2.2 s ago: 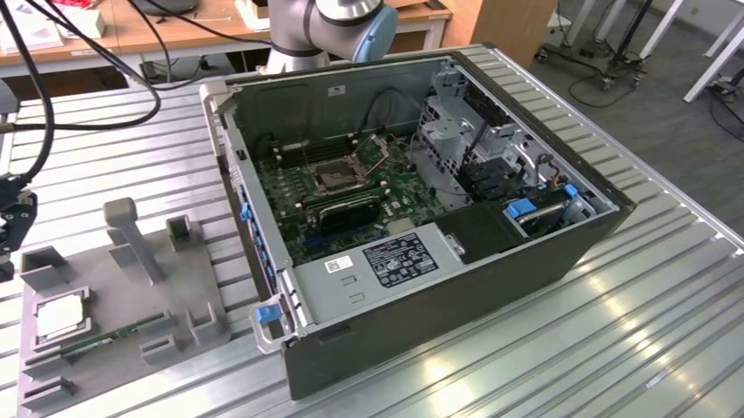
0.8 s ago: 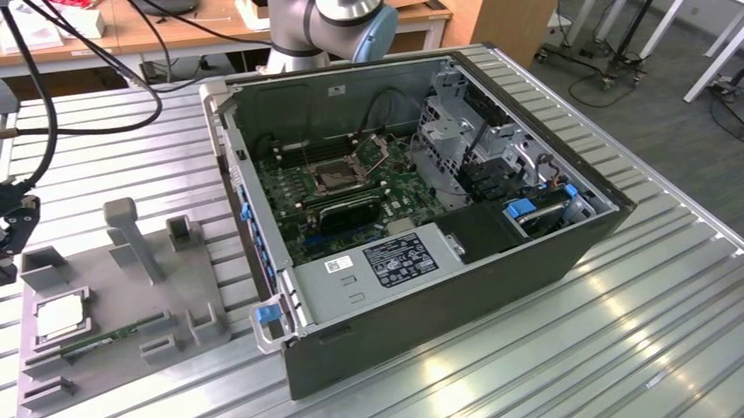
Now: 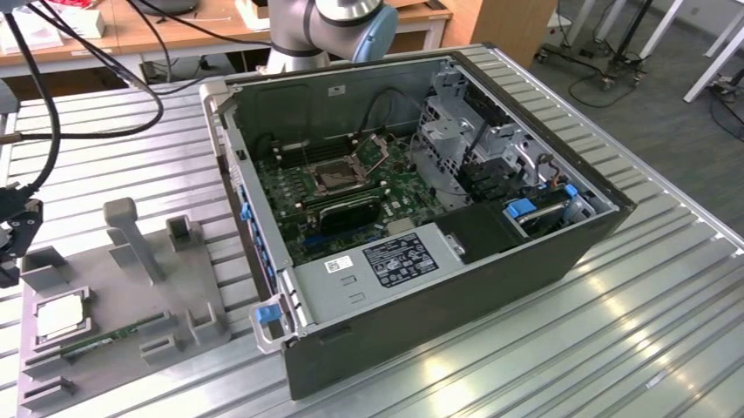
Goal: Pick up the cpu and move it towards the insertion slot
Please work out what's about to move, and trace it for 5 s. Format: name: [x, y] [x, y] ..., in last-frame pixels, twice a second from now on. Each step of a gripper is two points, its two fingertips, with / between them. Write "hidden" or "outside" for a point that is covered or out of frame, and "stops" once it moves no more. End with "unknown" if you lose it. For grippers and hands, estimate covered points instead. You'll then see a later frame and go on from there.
gripper: [86, 332]/[85, 332] [88, 334]/[87, 334] [90, 337]/[90, 337] [91, 338]/[91, 338] [92, 338]/[91, 338] [94, 338]/[93, 338] [97, 338]/[96, 338] [100, 340]/[99, 340] [106, 340]/[105, 341] stops

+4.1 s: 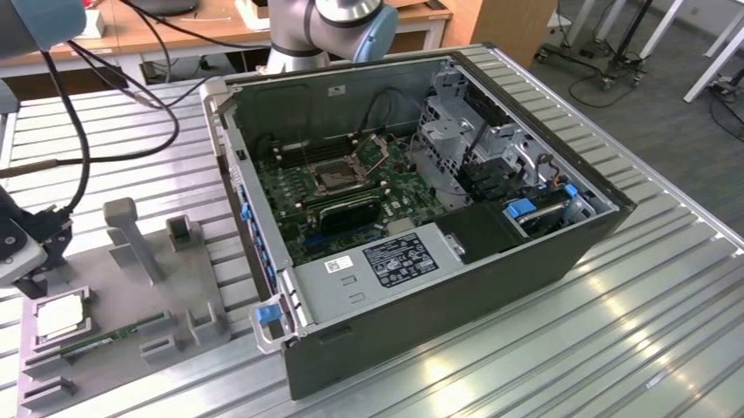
gripper: [107, 341]/[106, 341] [109, 342]/[109, 342] [110, 343]/[110, 343] [110, 344]/[110, 344] [111, 345]/[110, 345] [111, 347]/[111, 347] [113, 349]/[112, 349] stops

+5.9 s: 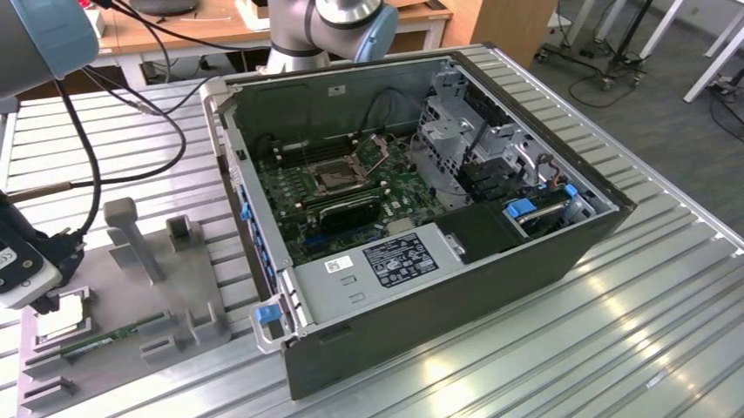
gripper: [116, 354]/[114, 354] [124, 351]/[106, 358] [134, 347]/[95, 361] [139, 344]/[88, 363] [140, 345]/[89, 364] [141, 346]/[90, 365] [141, 346]/[90, 365] [142, 347]/[91, 366] [143, 349]/[93, 368] stops

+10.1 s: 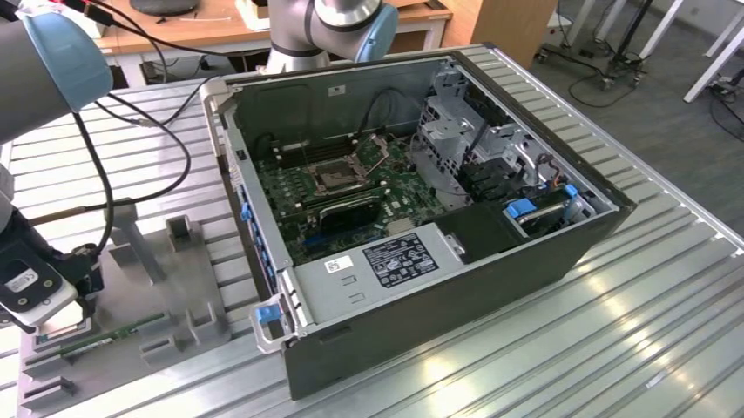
silver square CPU: [60, 317] [60, 317] [60, 317] [59, 316] [58, 314] [56, 312] [54, 310] [52, 308] stops

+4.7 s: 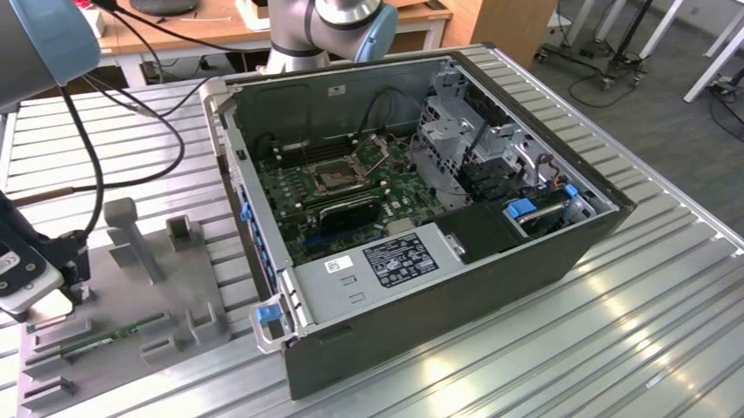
silver square CPU: [50, 307] [48, 305] [47, 303] [45, 302] [44, 301] [44, 299] [43, 298] stops

